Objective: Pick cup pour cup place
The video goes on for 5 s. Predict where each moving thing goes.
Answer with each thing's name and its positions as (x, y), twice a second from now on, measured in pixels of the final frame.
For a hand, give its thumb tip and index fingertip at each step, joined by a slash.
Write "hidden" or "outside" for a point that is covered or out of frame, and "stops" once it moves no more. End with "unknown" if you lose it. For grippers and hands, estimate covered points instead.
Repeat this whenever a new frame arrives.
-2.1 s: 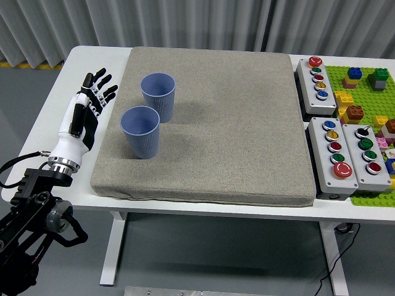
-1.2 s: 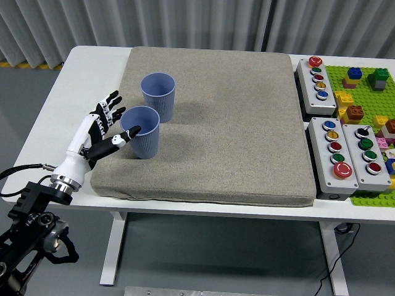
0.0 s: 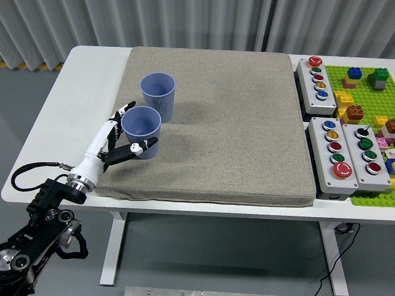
blue ribbed plastic cup: (142, 131) (141, 131) (141, 131) (141, 131) (142, 131) (142, 132) (139, 129) (131, 120) (109, 92) (106, 71) (114, 60)
white and black robot hand: (156, 140)/(134, 103) (157, 138)/(135, 103) (158, 141)/(137, 105) (160, 141)/(139, 106) (160, 140)/(137, 109) (159, 137)/(132, 113) (156, 134)/(130, 109) (149, 125)/(122, 99) (127, 100)/(98, 70) (124, 82)/(98, 46) (132, 77)/(113, 36)

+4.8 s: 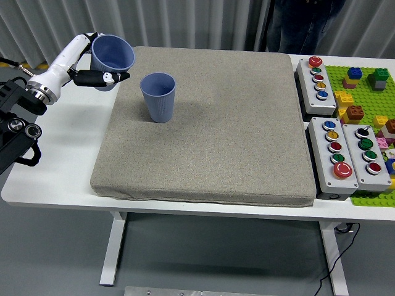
blue ribbed plastic cup: (110, 62) (120, 58) (124, 59) (128, 61) (131, 64) (132, 62) (133, 61) (134, 60) (136, 59) (133, 51) (121, 43)
white and black robot hand: (128, 75)/(106, 36) (136, 80)/(123, 37) (137, 82)/(129, 39) (139, 85)/(136, 41) (141, 88)/(142, 44) (140, 85)/(144, 43) (139, 84)/(146, 42) (139, 83)/(148, 42) (140, 81)/(151, 42) (146, 76)/(141, 30) (140, 57)/(115, 14)

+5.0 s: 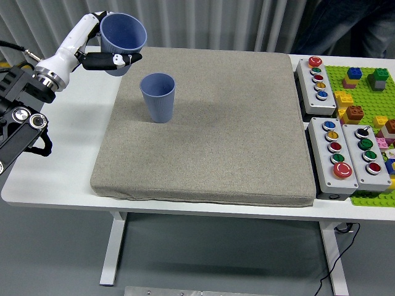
blue ribbed plastic cup: (121, 43) (113, 73) (121, 99) (132, 123) (136, 133) (139, 136) stops
white and black robot hand: (140, 57)/(115, 14) (131, 76)/(101, 49) (139, 102)/(108, 77) (150, 127)/(120, 103) (155, 136)/(126, 112) (157, 139)/(130, 115) (157, 141)/(129, 116) (156, 138)/(136, 107) (156, 139)/(134, 104) (154, 141)/(131, 105) (150, 143)/(126, 107)

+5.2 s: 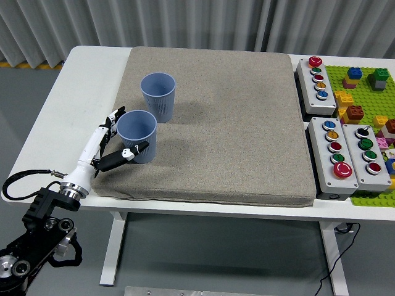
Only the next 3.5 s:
white and black robot hand: (147, 144)/(123, 109) (138, 140)/(114, 105) (115, 109)/(86, 76) (39, 61)/(56, 54) (29, 66)/(60, 64) (32, 66)/(62, 64) (34, 67)/(63, 65) (36, 68)/(65, 66)

